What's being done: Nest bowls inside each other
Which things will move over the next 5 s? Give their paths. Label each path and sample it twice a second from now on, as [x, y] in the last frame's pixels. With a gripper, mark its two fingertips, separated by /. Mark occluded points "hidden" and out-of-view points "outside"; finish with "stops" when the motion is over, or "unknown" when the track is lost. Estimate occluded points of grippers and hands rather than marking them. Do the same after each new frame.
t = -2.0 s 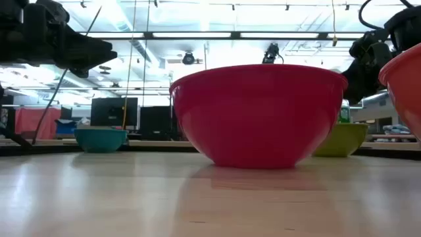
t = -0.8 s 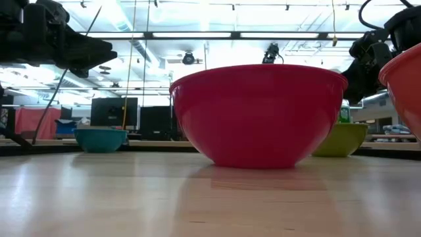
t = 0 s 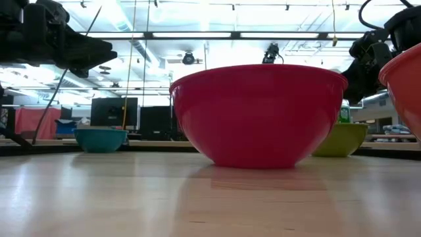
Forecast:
robot's left gripper: [116, 55]/[112, 48] [116, 55]/[112, 48] [116, 55]/[112, 48] [115, 43]/[111, 32] [112, 22]/[106, 8] [113, 6]/outside outside outside outside outside outside
robot's right gripper: [316, 89]/[315, 92] [316, 89]/[315, 93] [316, 89]/[315, 93] [314, 88]/[314, 89] [314, 47]/[312, 56] [302, 28]/[301, 36] [312, 27]/[313, 33] [379, 51]/[378, 56] outside outside outside

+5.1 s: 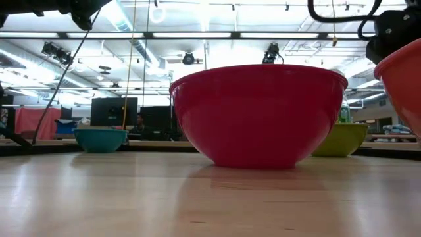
orange bowl: [405, 86] [388, 13] [271, 24] hidden hidden hidden hidden hidden hidden hidden hidden
yellow-green bowl: [333, 140] [333, 140] [333, 140] [333, 140] [333, 140] [333, 140] [333, 140] [334, 140] [347, 93] [275, 70] [245, 95]
robot's left gripper: outside outside outside outside outside outside outside outside [120, 11]/[116, 2] [124, 20]/[123, 13] [121, 26]/[119, 18]
robot's right gripper: outside outside [304, 51]/[305, 52] [290, 102]/[291, 102] [280, 88]/[292, 95] [331, 102]/[338, 98] [336, 132]/[337, 123] [344, 140]/[344, 136] [342, 94]/[342, 94] [273, 73]/[273, 73] [260, 98]/[259, 97]

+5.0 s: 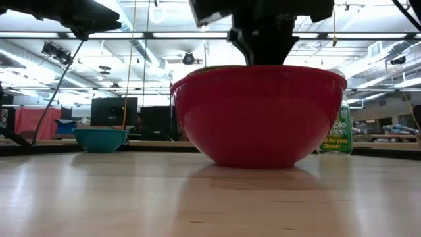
teal bowl: [100, 140] [100, 140] [100, 140] [100, 140] [100, 140] [100, 140] [114, 118] [161, 58] [198, 46] [225, 76] hidden
robot's left gripper: [121, 26]/[119, 18] [121, 26]/[119, 19] [122, 54]/[123, 49] [124, 97]/[128, 98] [114, 126]/[117, 132] [104, 142]/[105, 147] [108, 140]/[108, 140] [165, 74]/[165, 74] [203, 22]/[203, 22] [244, 76]/[244, 76] [238, 109]/[231, 112]
robot's right gripper: [259, 96]/[258, 96] [264, 80]/[259, 82] [254, 21]/[255, 26] [264, 33]/[268, 42] [257, 52]/[261, 59] [249, 51]/[253, 59] [252, 56]/[256, 63] [293, 42]/[296, 47] [300, 29]/[303, 35] stops

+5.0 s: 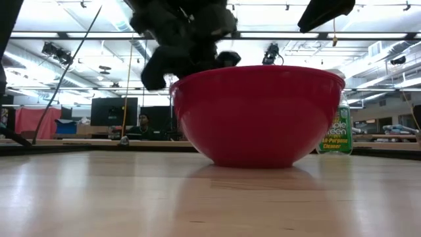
robot's left gripper: [238, 106]/[230, 110] [205, 38]/[181, 38] [26, 46]/outside outside outside outside [183, 22]/[183, 22] [232, 89]/[232, 89] [245, 118]/[246, 118] [246, 73]/[244, 75] [177, 48]/[171, 45]
robot's right gripper: [300, 27]/[302, 32] [301, 23]/[303, 29] [301, 19]/[303, 27] [296, 28]/[299, 34] [295, 26]/[298, 32] [294, 25]/[297, 32] [294, 26]/[298, 33] [292, 25]/[297, 30] [295, 27]/[299, 32] [295, 22]/[300, 28] [303, 19]/[306, 24]

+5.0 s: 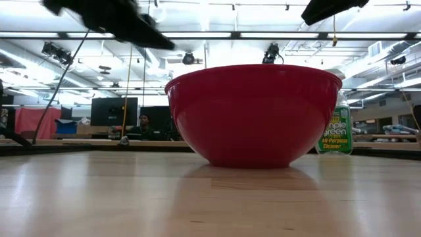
robot's left gripper: [177, 48]/[171, 45] [136, 41]/[128, 34] [123, 25]/[116, 16] [116, 44]/[108, 36] [113, 55]/[104, 47] [102, 47]/[91, 40] [94, 27]/[81, 19] stops
robot's right gripper: [303, 19]/[306, 24] [289, 56]/[291, 62] [313, 32]/[311, 42] [333, 56]/[332, 65] [335, 87]/[334, 94] [329, 86]/[331, 92] [331, 54]/[331, 64] stops

